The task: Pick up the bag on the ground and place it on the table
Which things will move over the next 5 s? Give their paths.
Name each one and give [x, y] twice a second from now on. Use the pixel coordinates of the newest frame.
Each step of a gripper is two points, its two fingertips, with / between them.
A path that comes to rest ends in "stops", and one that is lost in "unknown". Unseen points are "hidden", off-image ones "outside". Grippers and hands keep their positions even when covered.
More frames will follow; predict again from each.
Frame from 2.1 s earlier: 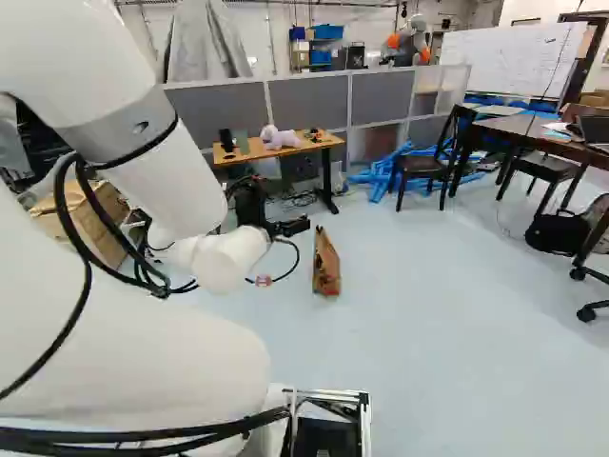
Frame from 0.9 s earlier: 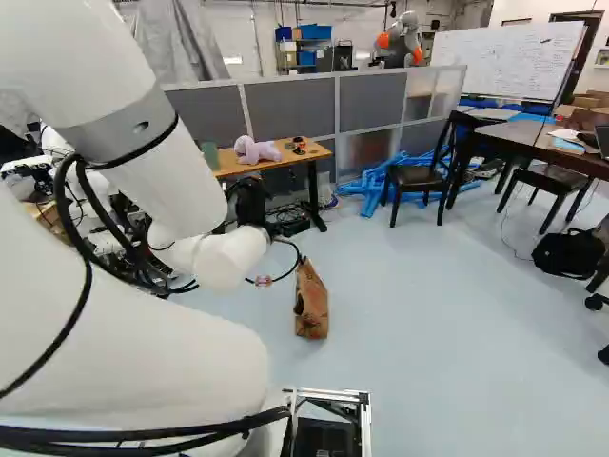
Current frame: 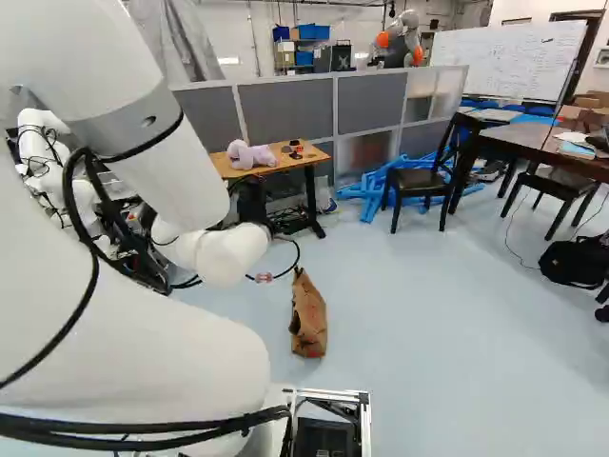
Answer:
black two-finger gripper: [277, 222]/[308, 223] [278, 227]/[309, 228] [280, 232]/[311, 234] [281, 240]/[311, 243] [282, 250]/[310, 252] [283, 255]/[311, 258] [285, 261]/[312, 264] [287, 265]/[313, 267] [288, 269]/[314, 271] [289, 273]/[315, 274] [291, 278]/[316, 279]

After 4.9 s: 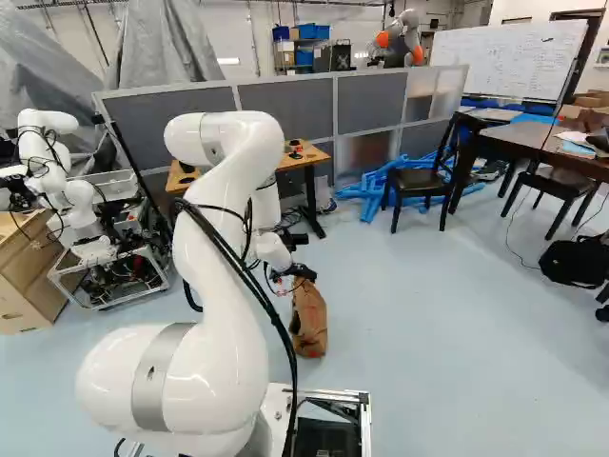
brown paper bag: [308, 316] [308, 316] [308, 316] [308, 316] [308, 316] [308, 316] [308, 316] [307, 316] [303, 315] [300, 311] [300, 306]
black two-finger gripper: [290, 277]/[316, 278] [292, 282]/[316, 283] [293, 288]/[317, 289] [293, 292]/[318, 294] [293, 297]/[317, 299] [293, 302]/[317, 304] [294, 304]/[314, 305] [294, 305]/[306, 306] [290, 305]/[301, 305] [289, 300]/[301, 300] [289, 294]/[300, 294]

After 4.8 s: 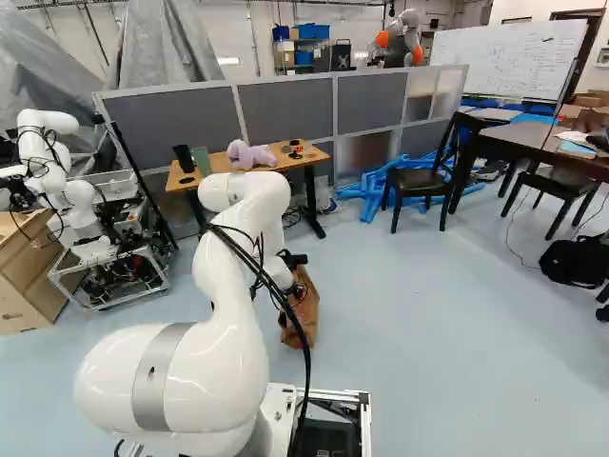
brown paper bag: [300, 308] [300, 303] [299, 297] [298, 293] [297, 290] [296, 288] [294, 285] [291, 281] [289, 275] [288, 265] [286, 262]
black two-finger gripper: [289, 296]/[301, 296] [289, 291]/[300, 291] [287, 286]/[299, 286] [286, 282]/[298, 282] [285, 279]/[296, 279] [283, 276]/[295, 276] [281, 272]/[293, 272] [278, 268]/[290, 268] [276, 262]/[288, 262] [276, 253]/[287, 253] [274, 248]/[286, 248]

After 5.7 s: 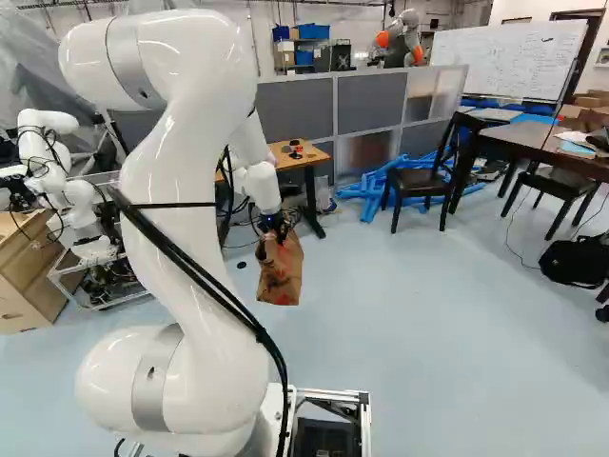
brown paper bag: [280, 264] [276, 262] [274, 254] [273, 246] [271, 239] [268, 232] [265, 225] [262, 217] [260, 207] [257, 199] [253, 190]
black two-finger gripper: [269, 245]/[282, 245] [266, 240]/[278, 240] [263, 233]/[275, 233] [261, 225]/[273, 225] [259, 217]/[271, 217] [256, 210]/[269, 210] [254, 202]/[267, 203] [250, 194]/[264, 194] [247, 185]/[262, 185] [244, 175]/[258, 176] [241, 165]/[255, 166]

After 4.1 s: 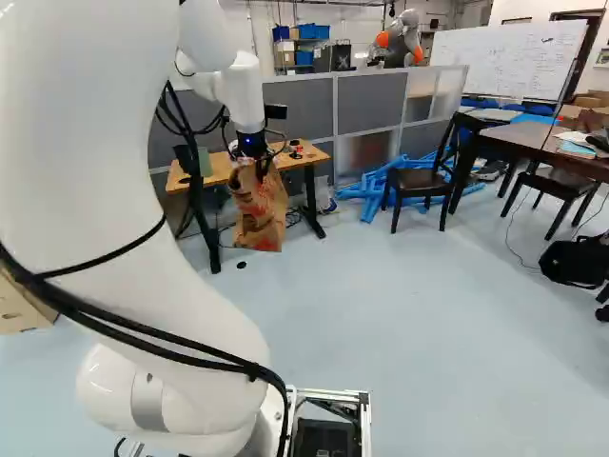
brown paper bag: [259, 205] [256, 196] [255, 187] [265, 178] [271, 171] [272, 162] [271, 152] [267, 145] [265, 139] stops
black two-finger gripper: [246, 182]/[261, 183] [243, 172]/[258, 173] [242, 163]/[257, 164] [249, 154]/[264, 156] [252, 141]/[270, 144] [252, 128]/[270, 131] [249, 115]/[268, 118] [245, 101]/[266, 104] [243, 93]/[265, 96] stops

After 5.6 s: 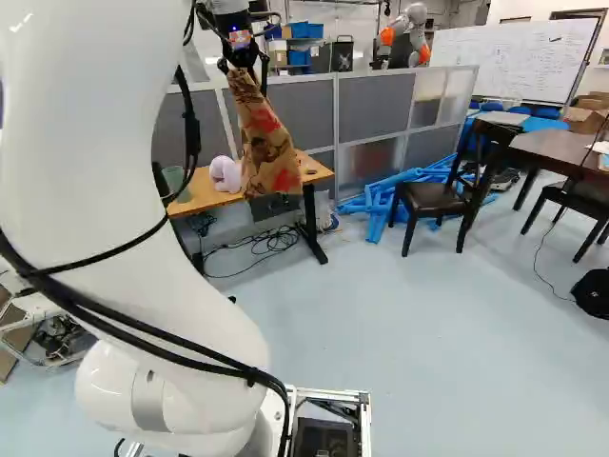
black two-finger gripper: [243, 93]/[265, 96] [243, 93]/[265, 96] [243, 93]/[265, 96] [243, 93]/[264, 96] [243, 93]/[264, 96] [243, 93]/[264, 96] [243, 93]/[264, 96] [243, 93]/[264, 96] [243, 94]/[264, 97] [244, 97]/[265, 100] [248, 108]/[267, 111]

